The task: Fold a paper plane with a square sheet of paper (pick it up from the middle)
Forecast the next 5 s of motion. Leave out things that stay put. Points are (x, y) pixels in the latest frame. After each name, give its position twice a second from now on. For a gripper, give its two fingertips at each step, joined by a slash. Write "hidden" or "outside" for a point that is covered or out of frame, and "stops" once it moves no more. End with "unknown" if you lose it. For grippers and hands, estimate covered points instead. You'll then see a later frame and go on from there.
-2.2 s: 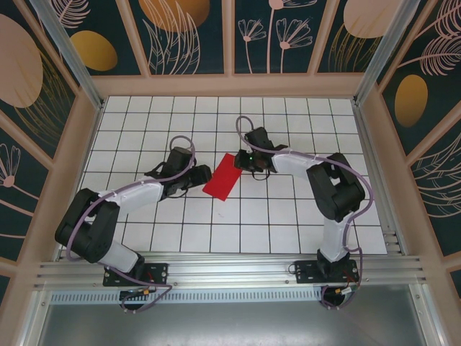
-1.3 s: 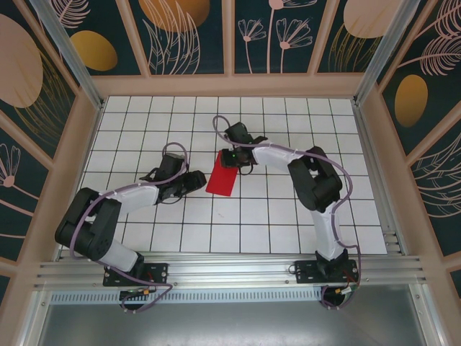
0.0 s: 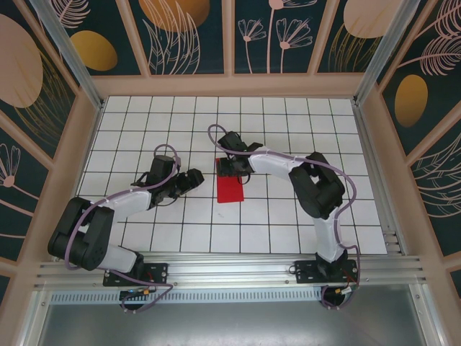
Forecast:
robot's left gripper: (188, 186)/(201, 178) (200, 191)/(212, 185) (209, 198)/(220, 192) (213, 196)/(223, 190) (212, 196)/(224, 191) (215, 195)/(226, 191) (218, 193)/(228, 189) (213, 193)/(225, 189) (216, 195)/(227, 191) (219, 191)/(229, 187) (224, 184)/(234, 180)

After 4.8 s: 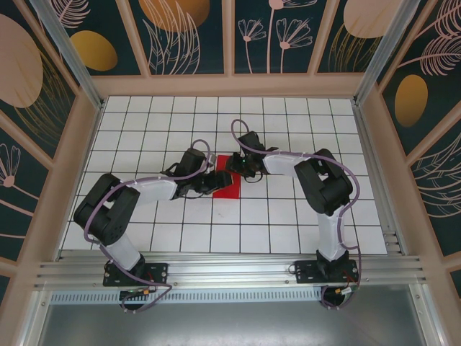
robot's left gripper: (222, 186)/(232, 182) (227, 183)/(236, 179) (226, 187)/(233, 183) (229, 182)/(237, 178) stops
robot's right gripper: (229, 168)/(236, 171) (230, 169)/(236, 171) (230, 169)/(236, 171) (230, 169)/(236, 171) (231, 168)/(237, 171) (237, 172)/(243, 174) (238, 175)/(244, 177) (237, 173)/(242, 175) (238, 175)/(243, 176) (239, 177)/(240, 177) (242, 176)/(242, 176)

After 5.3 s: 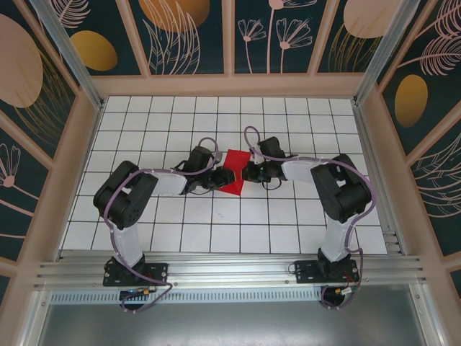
robot's left gripper: (231, 181)/(235, 179) (230, 184)/(233, 183) (230, 184)/(232, 183) (229, 185)/(232, 184) (229, 185)/(230, 184) (229, 185)/(230, 185) (229, 185)/(230, 185) (227, 184)/(229, 184) (230, 168)/(232, 167) stops

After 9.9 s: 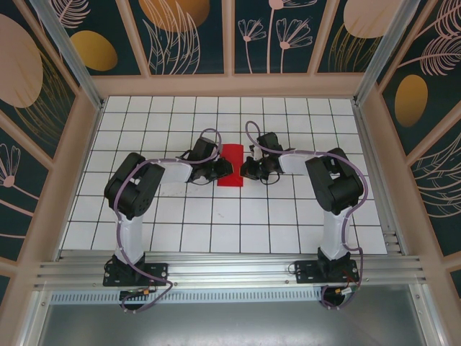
robot's left gripper: (229, 171)/(231, 171) (229, 171)/(231, 171) (229, 171)/(231, 171) (229, 171)/(231, 171) (229, 171)/(231, 171) (229, 171)/(231, 170) (229, 171)/(231, 170) (225, 168)/(227, 167) (217, 161)/(219, 161) (203, 152)/(207, 151) (225, 167)/(227, 167)
robot's right gripper: (241, 175)/(242, 175) (245, 166)/(248, 166) (237, 177)/(239, 177) (239, 181)/(240, 181) stops

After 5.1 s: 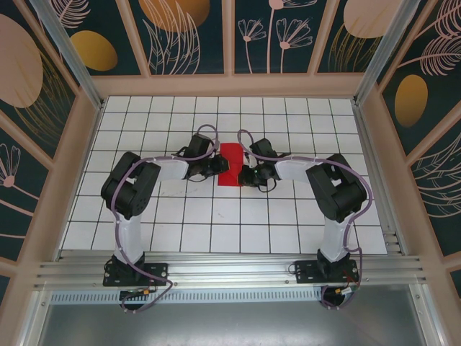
red folded paper: (230, 164) (230, 164) (230, 164) (230, 164) (230, 164) (230, 164) (230, 164) (230, 164) (231, 163) (227, 167) (218, 174)
robot's left gripper: (226, 168)/(228, 167) (224, 167)/(226, 166) (224, 167)/(225, 166) (223, 167)/(225, 166) (223, 167)/(225, 166) (223, 167)/(225, 166) (222, 163)/(229, 160) (219, 165)/(226, 161) (220, 168)/(229, 164) (221, 167)/(230, 163) (209, 180)/(218, 174)
robot's right gripper: (241, 183)/(242, 183) (240, 180)/(241, 181) (232, 175)/(233, 175) (232, 176)/(233, 176) (236, 181)/(238, 181) (242, 187)/(244, 187) (242, 168)/(247, 169) (236, 167)/(240, 167) (240, 166)/(243, 166) (239, 167)/(243, 168) (224, 181)/(227, 183)

